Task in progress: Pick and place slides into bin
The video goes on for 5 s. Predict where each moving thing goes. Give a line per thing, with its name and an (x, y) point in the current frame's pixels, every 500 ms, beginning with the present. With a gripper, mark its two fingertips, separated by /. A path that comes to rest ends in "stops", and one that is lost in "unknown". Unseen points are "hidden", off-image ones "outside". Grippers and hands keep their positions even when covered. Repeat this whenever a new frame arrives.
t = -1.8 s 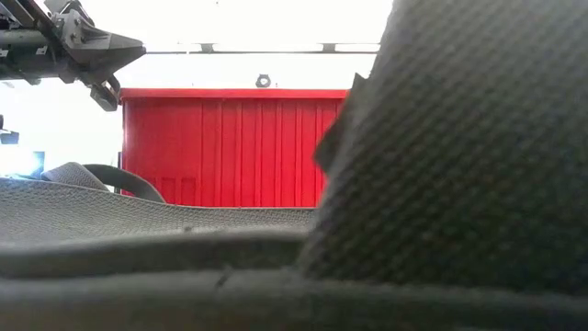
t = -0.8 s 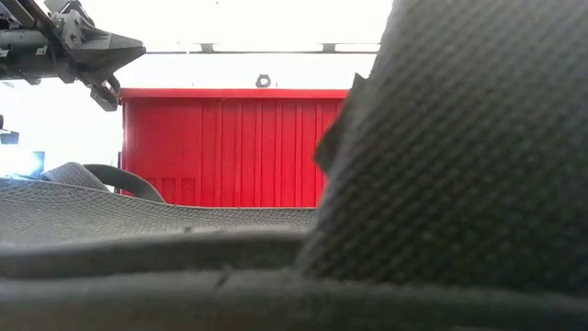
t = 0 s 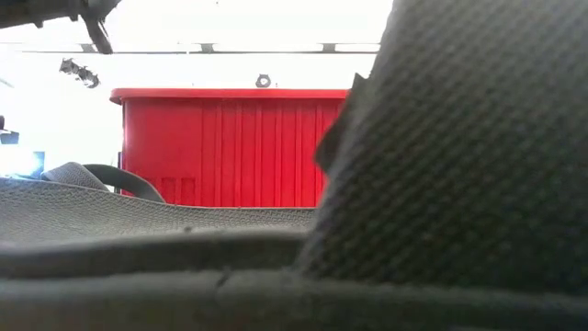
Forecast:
grey textured slide: (340, 207) (340, 207) (340, 207) (340, 207) (340, 207) (340, 207) (340, 207) (340, 207) (340, 207) (340, 207) (325, 205)
robot's right gripper: (465, 80)/(451, 100) (465, 81)/(451, 101) outside/(460, 8) outside outside/(396, 1) outside (556, 28)/(574, 64) (440, 134)/(447, 147) (407, 142)/(413, 159) (407, 171)/(414, 192) (425, 131)/(423, 163)

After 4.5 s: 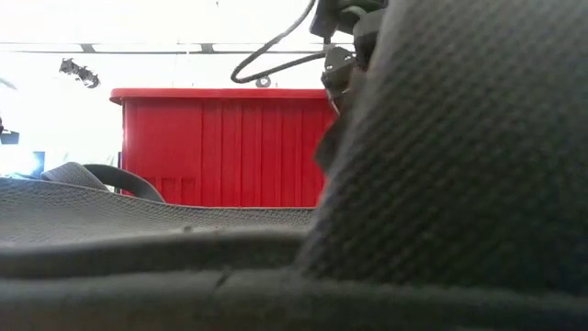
grey textured slide: (340, 207) (325, 205) (320, 204) stops
robot's right gripper: (407, 171)/(414, 192) (425, 131)/(423, 163) (445, 120)/(439, 151) (457, 96)/(458, 99) outside (321, 30)/(321, 30) (305, 125)/(305, 125) (314, 160)/(315, 161) (315, 163)/(319, 166) (320, 167)/(334, 175) (308, 84)/(316, 96)

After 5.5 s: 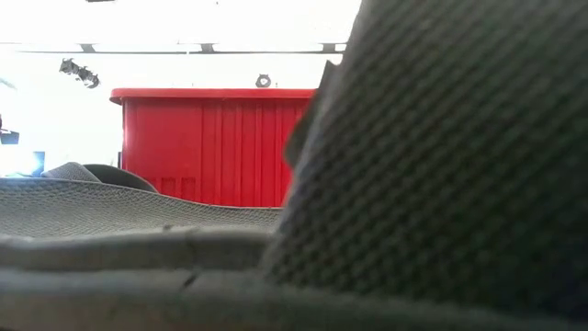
orange slide: hidden hidden hidden hidden hidden hidden (81, 32) (99, 48) (108, 51) (116, 55) (144, 55)
robot's left gripper: outside outside outside outside outside outside outside outside (112, 0)/outside (138, 3)/(137, 3) (167, 22)/(152, 13)
robot's right gripper: outside outside outside outside outside outside outside/(240, 17) (222, 7)/(236, 48) (222, 16)/(237, 58) (225, 22)/(234, 51) (238, 52)/(242, 62)

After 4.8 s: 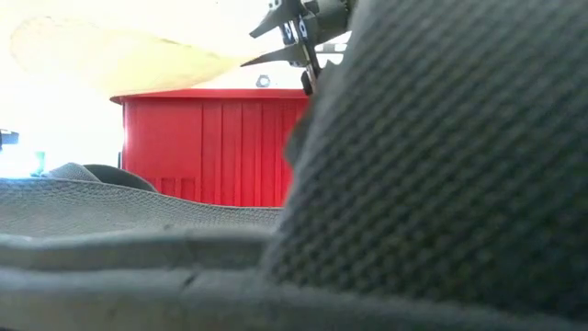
orange slide: (121, 57) (178, 51) (234, 46) (246, 42) (323, 34) hidden hidden hidden hidden hidden hidden
robot's left gripper: (155, 13)/(145, 9) (172, 27)/(145, 10) (164, 26)/(151, 10) outside outside outside outside outside outside outside outside
robot's right gripper: (234, 44)/(238, 55) (241, 46)/(245, 56) (288, 11)/(291, 19) (297, 29)/(300, 36) (345, 15)/(349, 19) (334, 96)/(337, 99) (335, 122)/(339, 124) (324, 118)/(337, 125) (358, 46)/(369, 52) outside (527, 79)/(553, 89)

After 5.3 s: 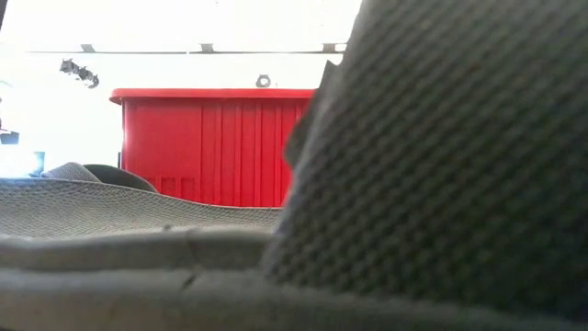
robot's right gripper: (552, 164)/(580, 164) (515, 187)/(540, 188) (496, 196)/(509, 197) outside outside outside outside outside outside outside outside

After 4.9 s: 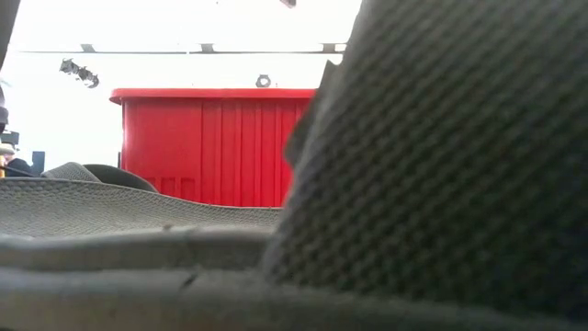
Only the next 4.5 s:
grey smooth slide: hidden hidden hidden hidden hidden (303, 52) (305, 40) (308, 22) (313, 17) (317, 23)
robot's left gripper: outside (241, 59)/(245, 57) (255, 115)/(259, 114) (261, 111)/(263, 109) (258, 74)/(260, 70) (265, 63)/(267, 61) (266, 51)/(266, 47) (269, 40)/(268, 37) (278, 31)/(276, 27) (275, 47)/(276, 37)

